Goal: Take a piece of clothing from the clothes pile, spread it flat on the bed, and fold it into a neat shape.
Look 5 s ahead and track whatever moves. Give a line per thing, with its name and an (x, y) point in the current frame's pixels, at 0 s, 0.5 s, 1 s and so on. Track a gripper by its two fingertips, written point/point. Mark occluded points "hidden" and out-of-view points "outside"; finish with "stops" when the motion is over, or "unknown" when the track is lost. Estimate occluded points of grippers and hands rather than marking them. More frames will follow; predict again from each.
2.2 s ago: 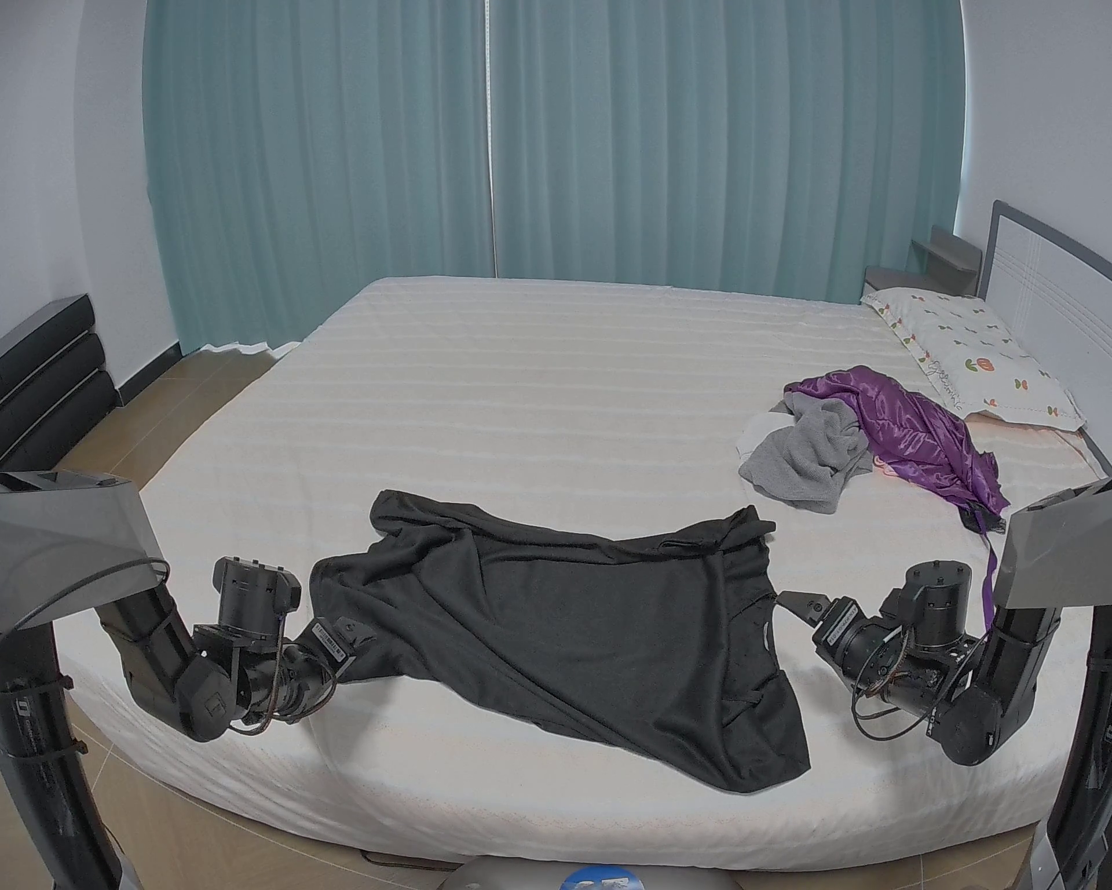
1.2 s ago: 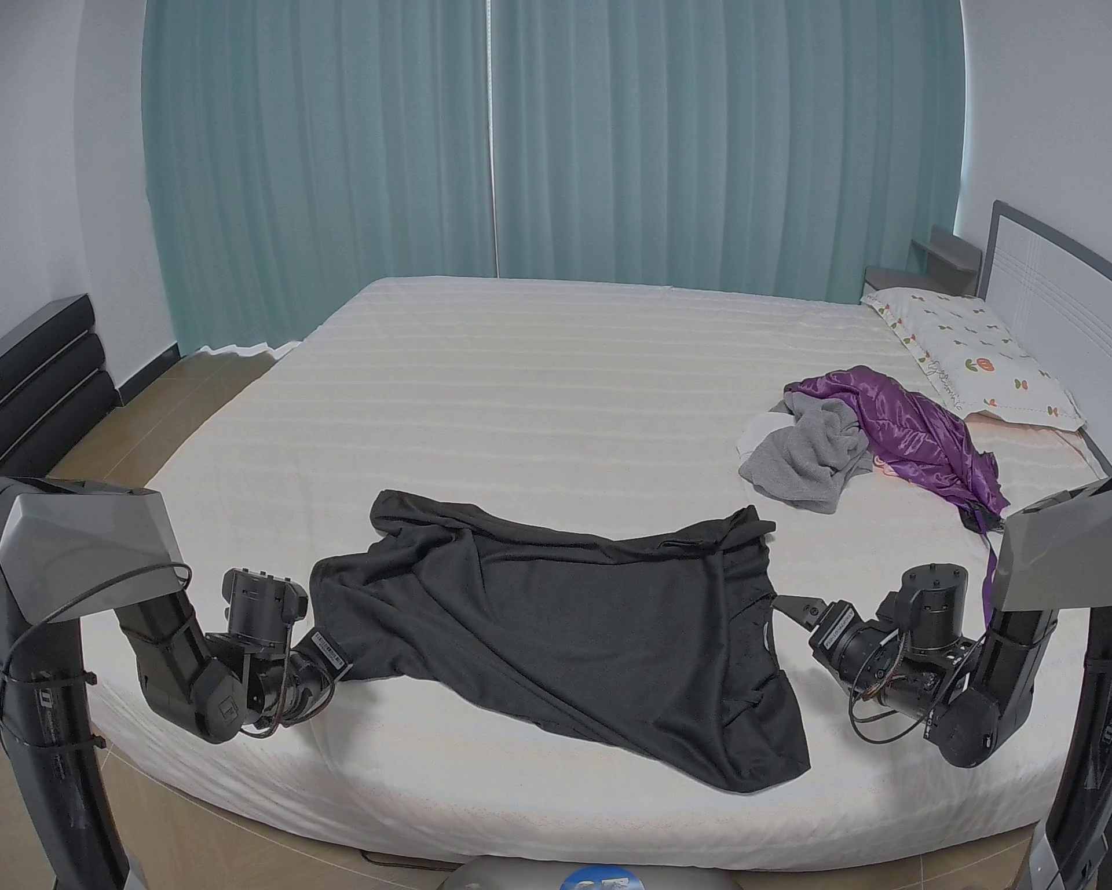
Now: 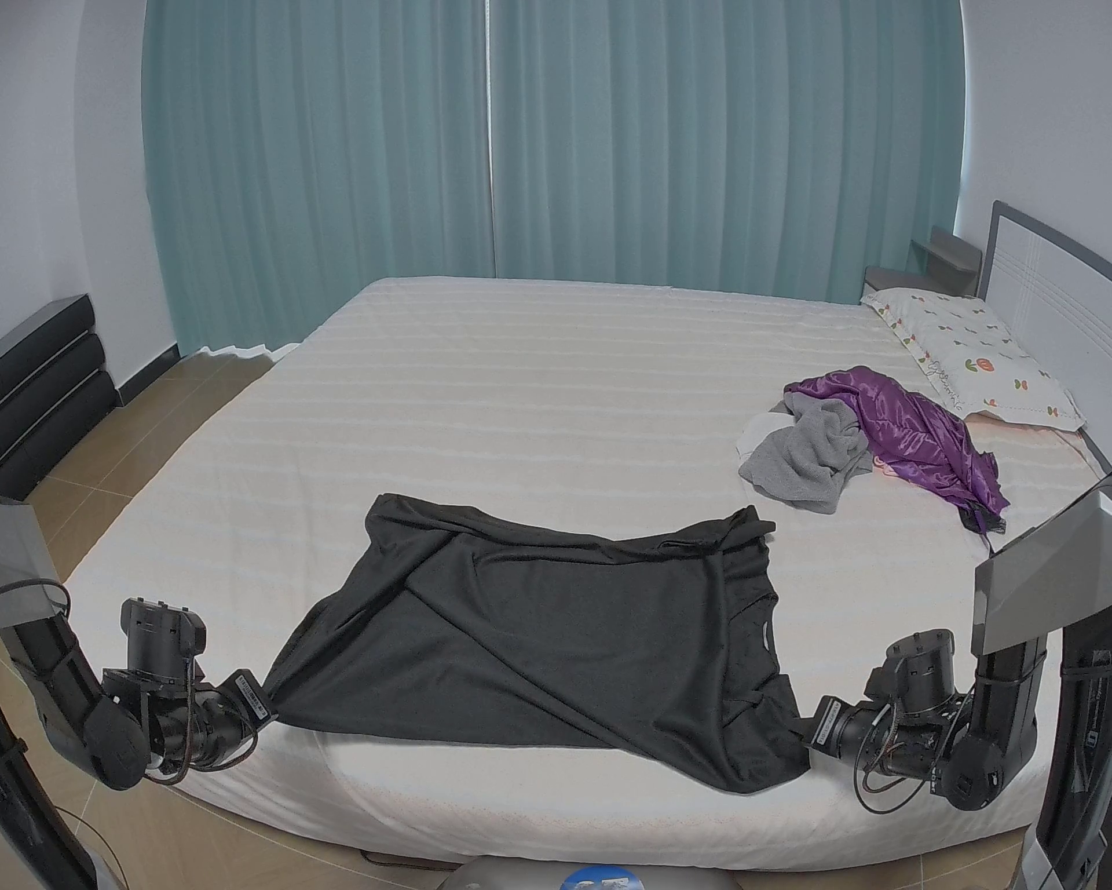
black T-shirt: (559, 636) (563, 638) (563, 640) (563, 639) (563, 633) (561, 613) (554, 611) (551, 610) (551, 610) (558, 619) (564, 637)
robot's left gripper: (266, 712)/(269, 709) (258, 706)/(261, 703) (260, 707)/(263, 704) (264, 710)/(267, 707) (265, 710)/(268, 707) (269, 708)/(272, 706) (272, 710)/(275, 707) (272, 710)/(275, 707) (272, 709)/(275, 706) (269, 708)/(272, 705) (245, 696)/(248, 694)
robot's right gripper: (794, 724)/(798, 725) (820, 753)/(823, 754) (787, 706)/(844, 724) (760, 681)/(777, 688) (791, 596)/(794, 598) (798, 497)/(800, 499) (763, 502)/(806, 536) (774, 591)/(819, 626) (744, 660)/(790, 691) (790, 688)/(793, 690) (832, 712)/(835, 714)

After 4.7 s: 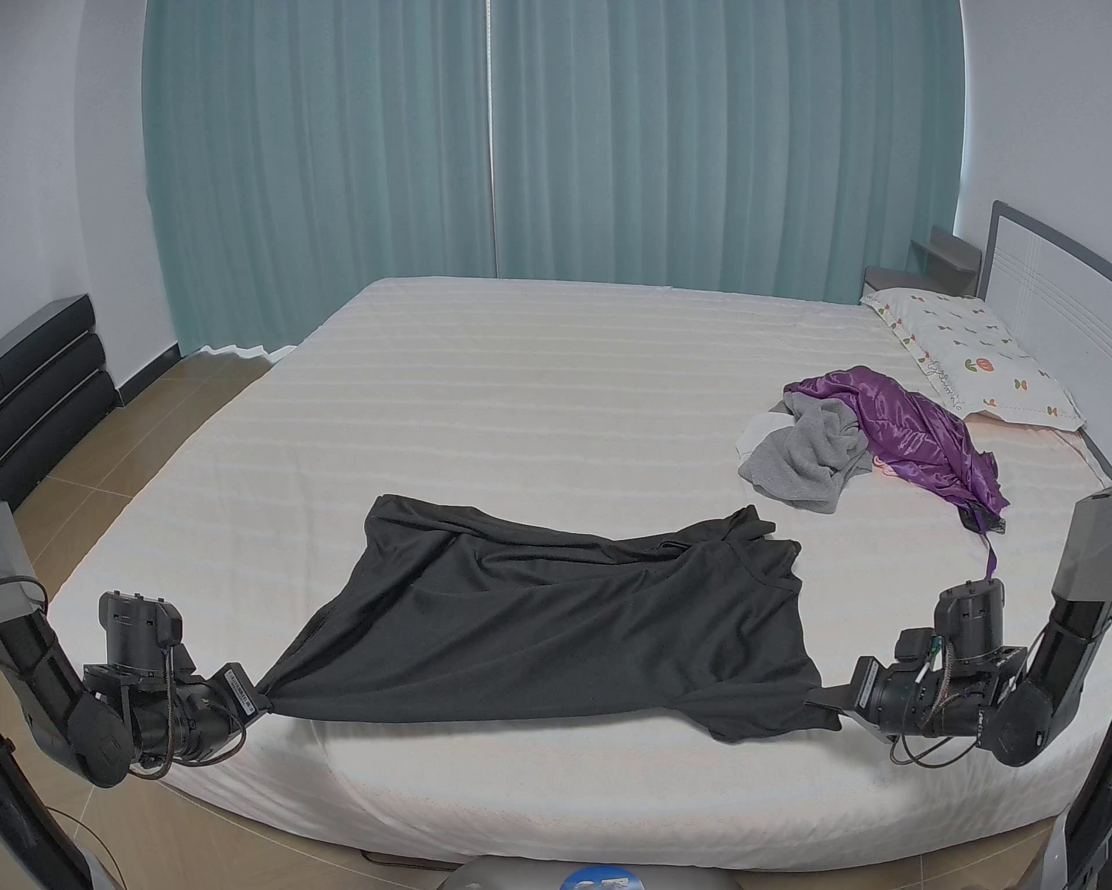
black T-shirt: (563, 626) (564, 644) (563, 660) (559, 667) (559, 667) (559, 667) (563, 666) (569, 668) stops
robot's left gripper: (262, 704)/(266, 701) (242, 702)/(245, 700) (244, 730)/(248, 729) (254, 745)/(257, 744) (255, 748)/(258, 746) (255, 748)/(258, 746) (255, 749)/(259, 747) (258, 755)/(262, 753) (268, 764)/(272, 763) (254, 776)/(306, 756) (238, 757)/(299, 727)
robot's right gripper: (809, 697)/(811, 699) (841, 747)/(843, 748) (845, 789)/(848, 790) (803, 768)/(858, 780) (779, 733)/(834, 751) (774, 724)/(829, 744) (815, 739)/(818, 741) (852, 743)/(855, 744) (857, 746)/(861, 747) (819, 745)/(870, 759) (829, 726)/(877, 749)

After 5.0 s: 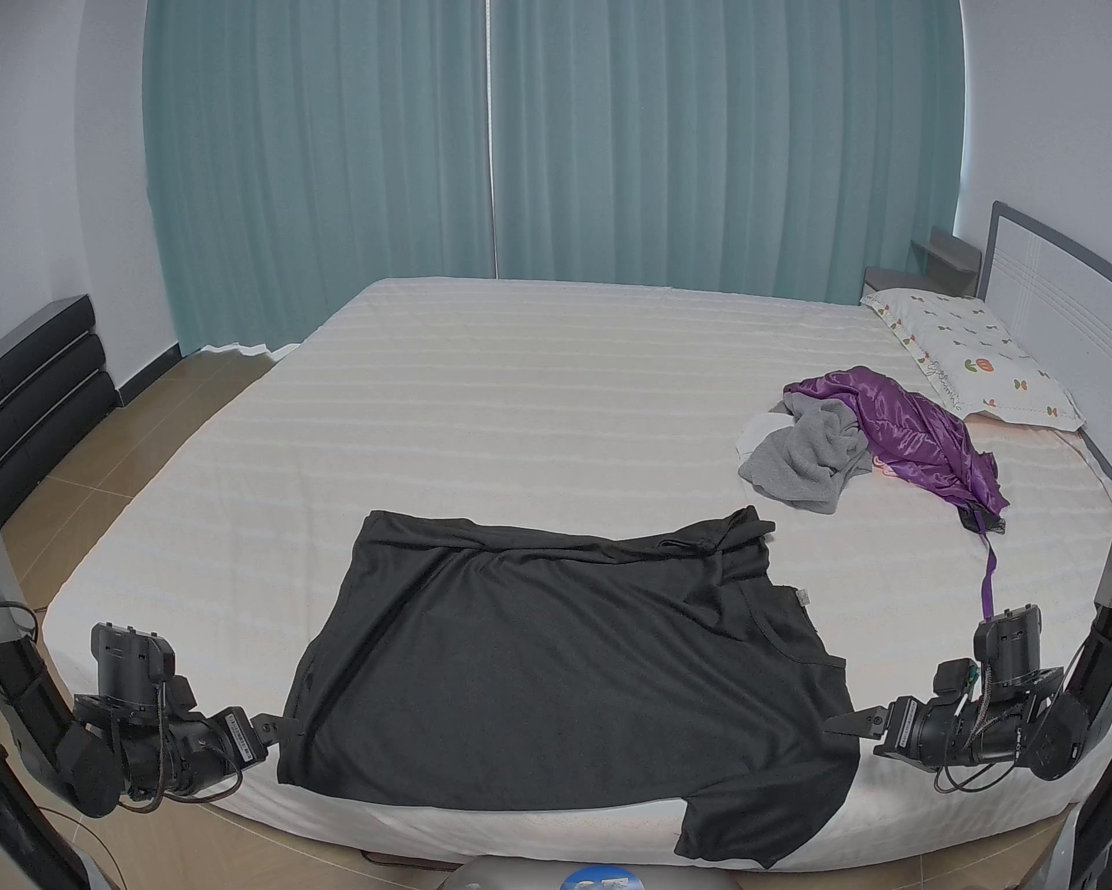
black T-shirt: (572, 673) (568, 671) (601, 671) stops
robot's left gripper: (238, 757)/(299, 727) (240, 753)/(292, 712) (240, 750)/(292, 709) (241, 749)/(293, 708) (249, 733)/(303, 692) (271, 639)/(324, 593) (315, 563)/(368, 514) (355, 576)/(400, 521) (363, 583)/(405, 531) stops
robot's right gripper: (829, 726)/(877, 749) (830, 728)/(878, 750) (830, 727)/(878, 750) (830, 726)/(877, 748) (830, 722)/(877, 747) (828, 709)/(873, 738) (825, 710)/(870, 739) (819, 710)/(863, 741) (812, 718)/(856, 748) stops

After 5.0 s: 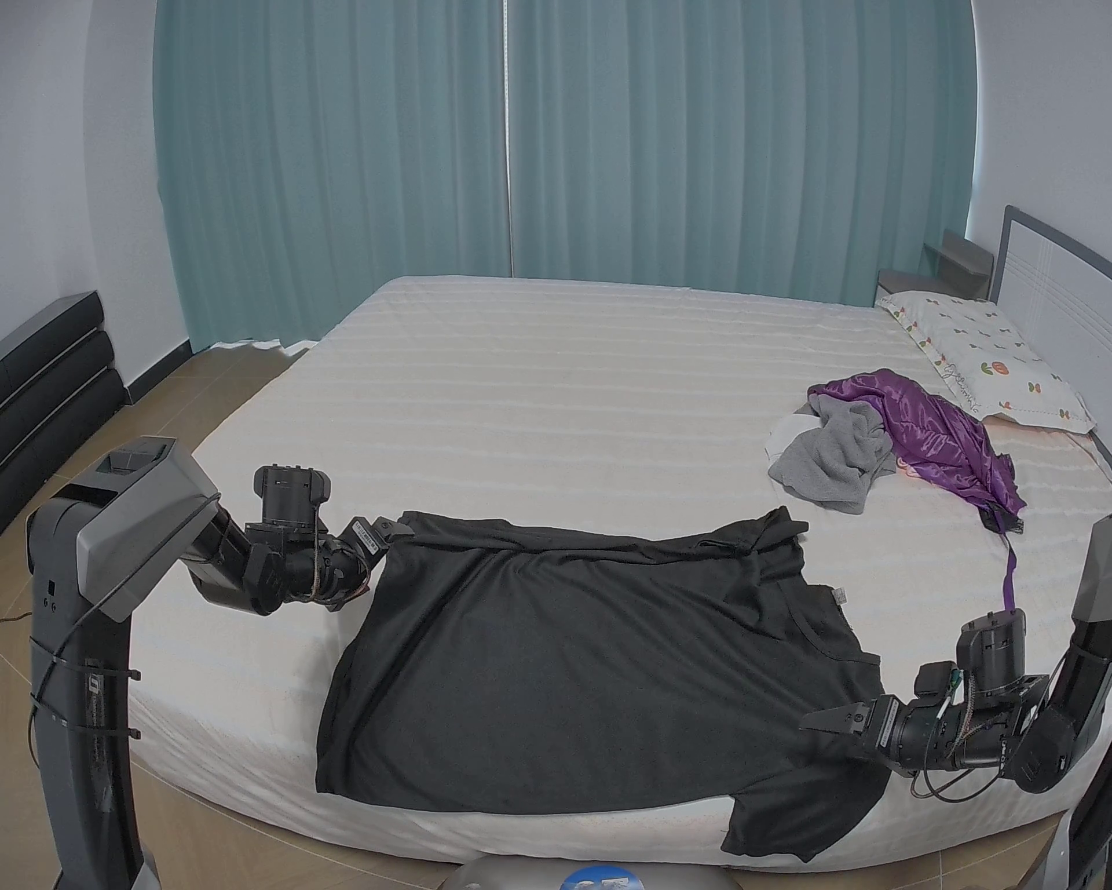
black T-shirt: (606, 676) (606, 676) (606, 676) (605, 673) (601, 666) (596, 657) (596, 657) (596, 657) (599, 645) (603, 631) (605, 615)
robot's left gripper: (368, 584)/(410, 533) (377, 551)/(418, 502) (390, 540)/(427, 498) (391, 505)/(393, 502) (363, 486)/(365, 483) (345, 481)/(346, 478) (344, 487)/(346, 484) (345, 488)/(347, 485) (350, 491)/(351, 488) (351, 470)/(353, 467) (357, 447)/(359, 444)
robot's right gripper: (805, 723)/(850, 751) (801, 730)/(848, 757) (801, 729)/(847, 756) (788, 644)/(834, 674) (725, 525)/(776, 566) (689, 490)/(738, 531) (750, 486)/(798, 520) (755, 525)/(793, 549) (781, 510)/(784, 512) (803, 447)/(806, 449) (813, 440)/(816, 443)

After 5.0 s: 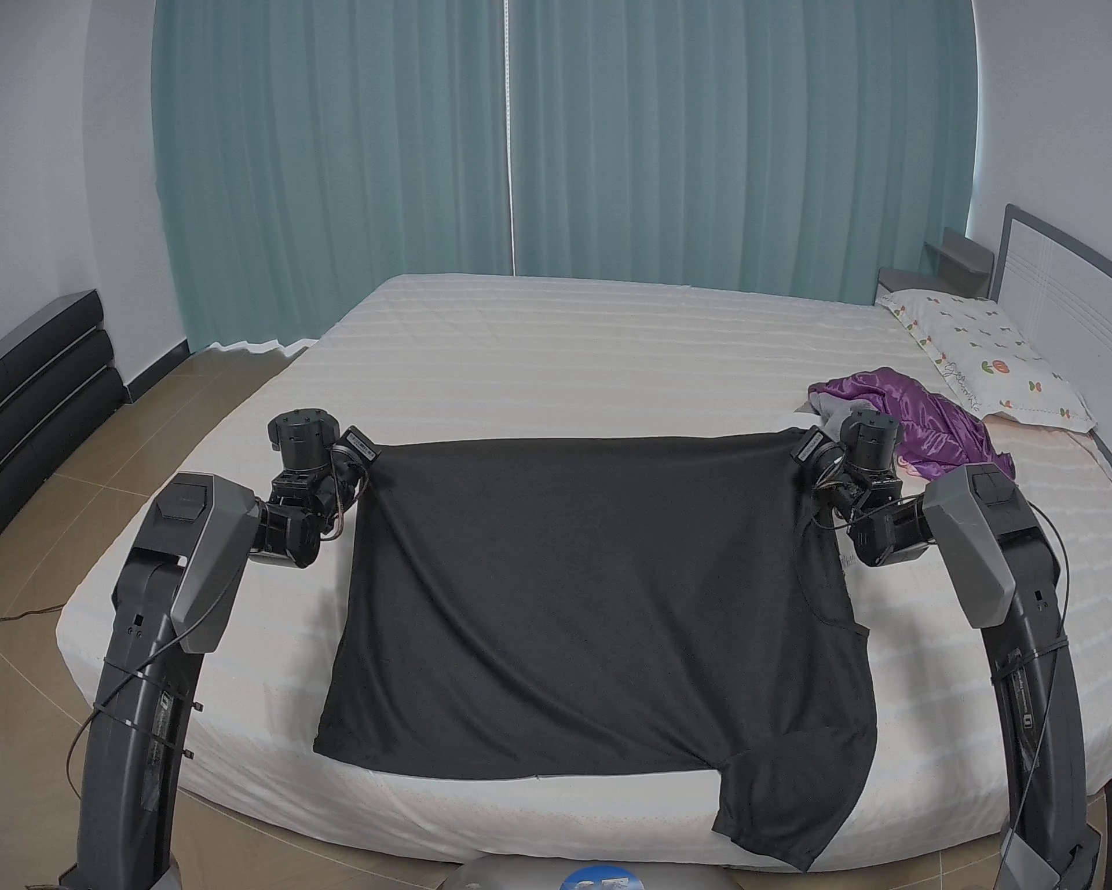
black T-shirt: (605, 615) (606, 634) (606, 636) (606, 636) (606, 636) (604, 626) (598, 612) (591, 600) (577, 604) stops
robot's left gripper: (357, 447)/(359, 444) (377, 473)/(379, 471) (348, 497)/(388, 455) (317, 541)/(359, 494) (307, 634)/(353, 580) (309, 702)/(354, 645) (315, 697)/(358, 637) (318, 698)/(361, 638) (297, 714)/(342, 655) (293, 719)/(338, 666) (289, 711)/(331, 657)
robot's right gripper: (813, 440)/(816, 443) (800, 471)/(804, 474) (783, 469)/(826, 502) (802, 500)/(847, 538) (828, 609)/(870, 647) (835, 673)/(871, 715) (830, 677)/(867, 718) stops

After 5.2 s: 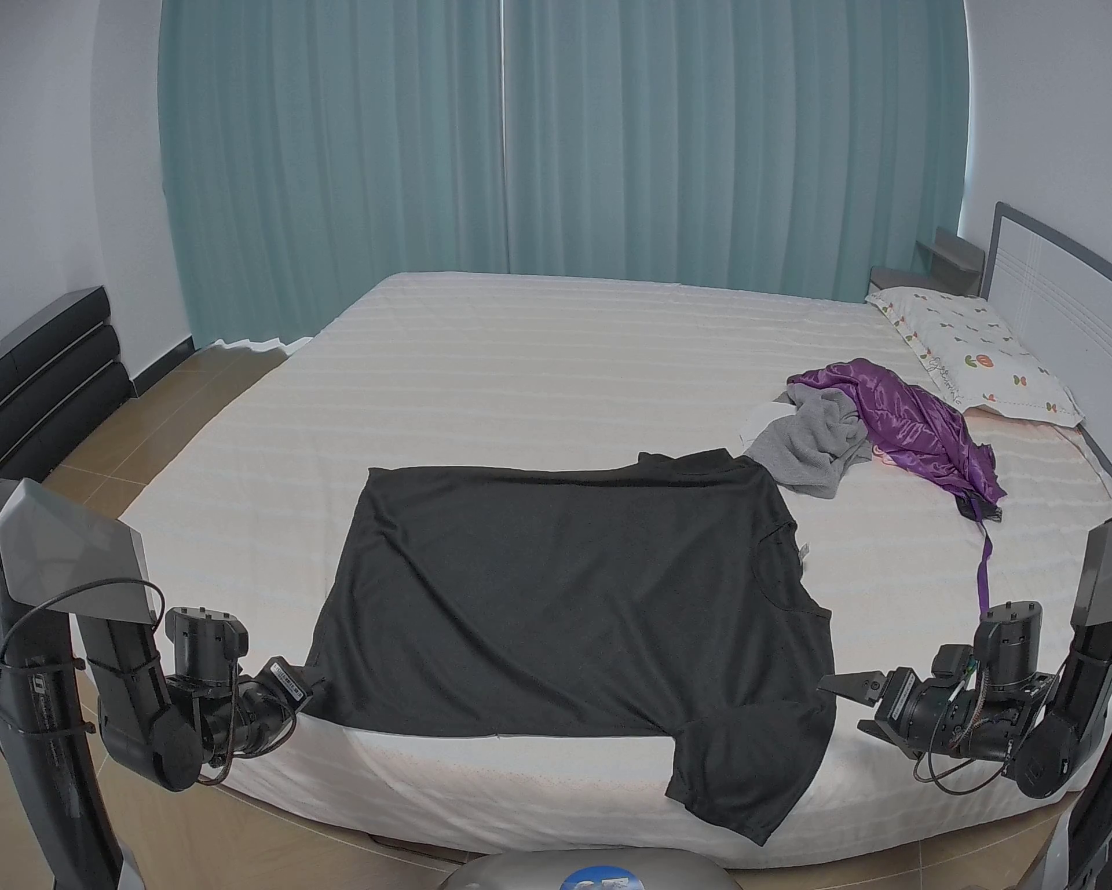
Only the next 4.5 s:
robot's left gripper: (289, 707)/(320, 672) (273, 704)/(276, 702) (260, 702)/(262, 700) (260, 702)/(262, 700) (260, 703)/(263, 700) (260, 704)/(263, 702) (252, 716)/(255, 714) (259, 717)/(262, 715) (246, 727)/(285, 701) (231, 696)/(278, 650)
robot's right gripper: (823, 684)/(861, 724) (817, 690)/(857, 727) (795, 696)/(837, 729) (788, 713)/(833, 742) (817, 729)/(820, 731) (839, 737)/(842, 739) (857, 746)/(860, 747) (850, 749)/(852, 749) (822, 740)/(857, 751) (831, 687)/(868, 725)

